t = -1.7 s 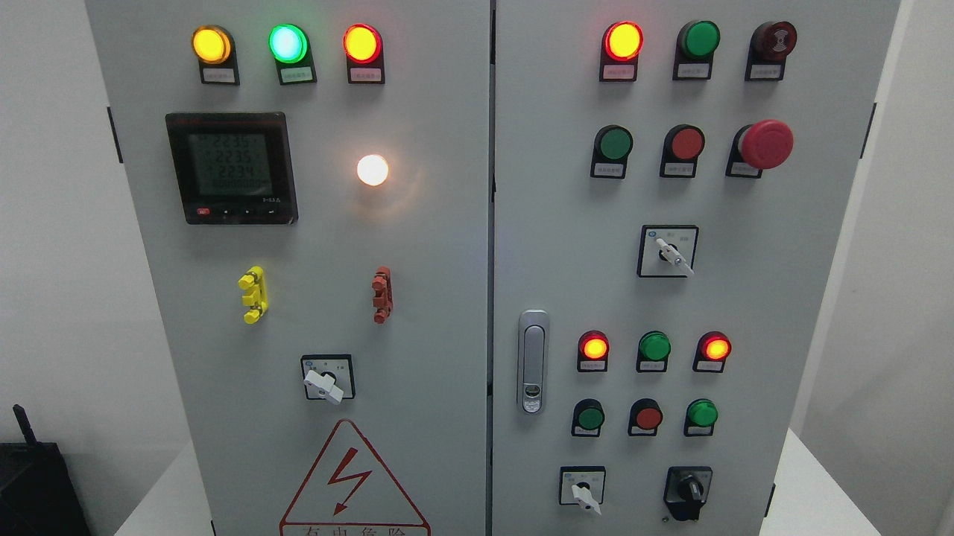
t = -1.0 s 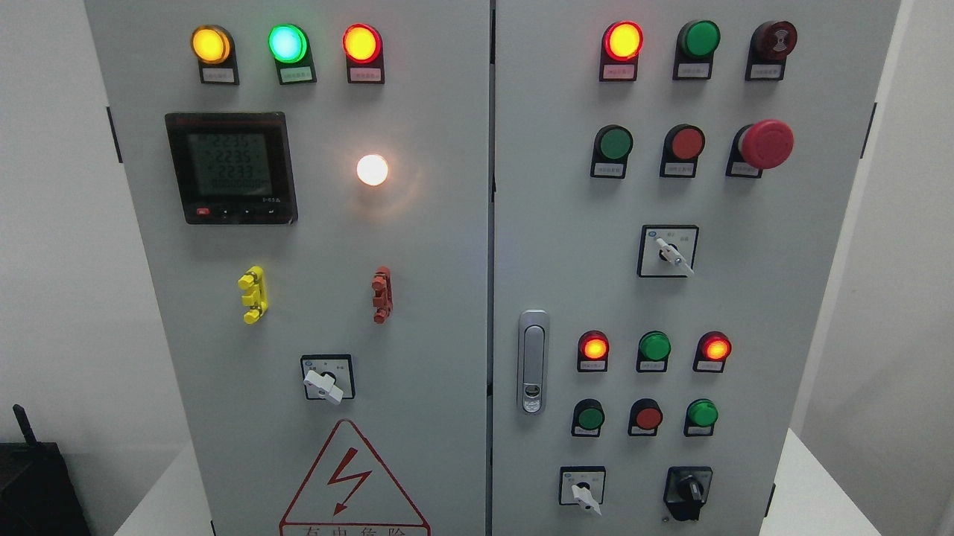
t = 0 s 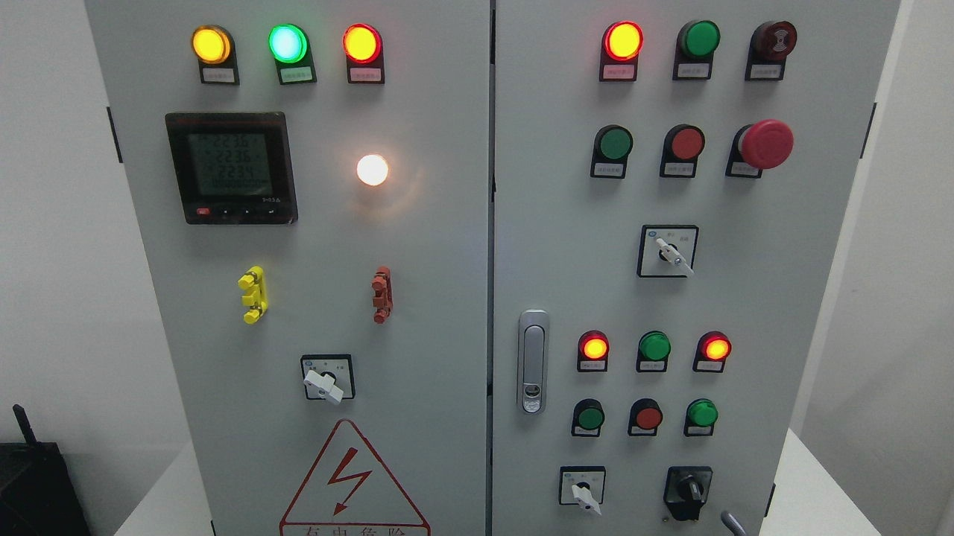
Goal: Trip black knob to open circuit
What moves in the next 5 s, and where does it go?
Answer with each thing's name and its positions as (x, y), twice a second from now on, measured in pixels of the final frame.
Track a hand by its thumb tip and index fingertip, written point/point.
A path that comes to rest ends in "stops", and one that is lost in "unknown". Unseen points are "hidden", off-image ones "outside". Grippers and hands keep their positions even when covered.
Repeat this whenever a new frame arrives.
right robot hand: (724, 535)/(726, 517) (712, 535)/(711, 512) (704, 535)/(703, 512) (699, 535)/(699, 513) (696, 535)/(696, 513) (692, 535)/(693, 513) (689, 535)/(690, 512) stops

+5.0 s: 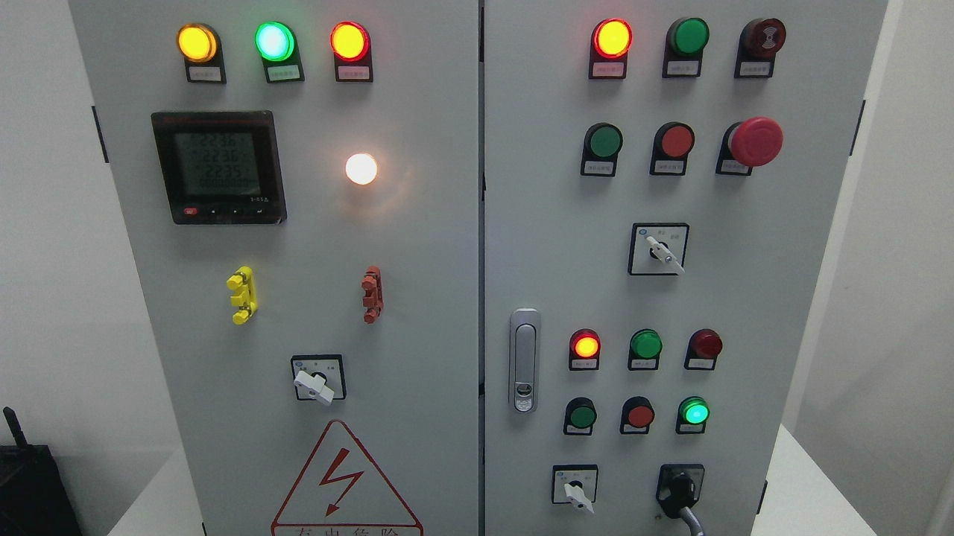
right robot hand: (683, 535)/(684, 512) (681, 535)/(683, 512) (681, 535)/(683, 512) (682, 535)/(683, 513) (682, 535)/(683, 514) (683, 535)/(683, 515) (686, 535)/(686, 515) (690, 535)/(690, 515) (697, 535)/(697, 515) stops

